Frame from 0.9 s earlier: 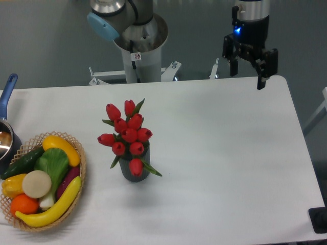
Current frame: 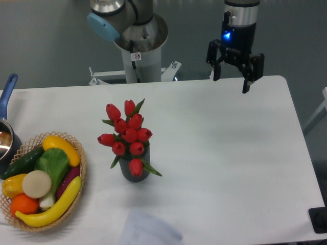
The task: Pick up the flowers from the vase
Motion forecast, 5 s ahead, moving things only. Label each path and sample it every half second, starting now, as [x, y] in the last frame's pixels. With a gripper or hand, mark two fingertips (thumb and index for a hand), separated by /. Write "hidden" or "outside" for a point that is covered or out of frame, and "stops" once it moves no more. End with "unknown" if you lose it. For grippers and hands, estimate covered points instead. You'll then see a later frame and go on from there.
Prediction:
red tulip bouquet: [128, 137] [126, 136] [102, 134] stops
dark gray ribbed vase: [134, 161] [132, 159] [118, 154] stops
printed paper sheets: [146, 238] [155, 208] [147, 218] hidden hidden hidden hidden hidden hidden hidden hidden
human hand: outside [184, 222]/[194, 220] [171, 236]/[180, 231] outside outside outside outside outside outside outside outside
gripper: [243, 92]/[216, 81] [230, 99]/[203, 87] [222, 103]/[195, 91] [197, 119]/[172, 104] [165, 127]/[142, 108] [141, 134]/[122, 113] [134, 145]/[116, 123] [125, 150]/[109, 127] [122, 150]/[104, 127] [115, 149]/[104, 133] [113, 147]/[106, 138]

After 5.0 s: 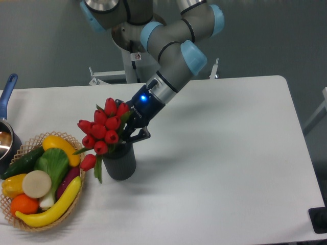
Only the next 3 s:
red tulip bouquet: [103, 134] [107, 132] [109, 118] [121, 104] [134, 90] [162, 90] [184, 93]
gripper: [113, 147]/[106, 138] [115, 144]/[108, 136] [114, 130]/[105, 121] [114, 119]/[104, 110] [133, 106]/[122, 96] [153, 99]/[140, 89] [194, 123]/[181, 115]

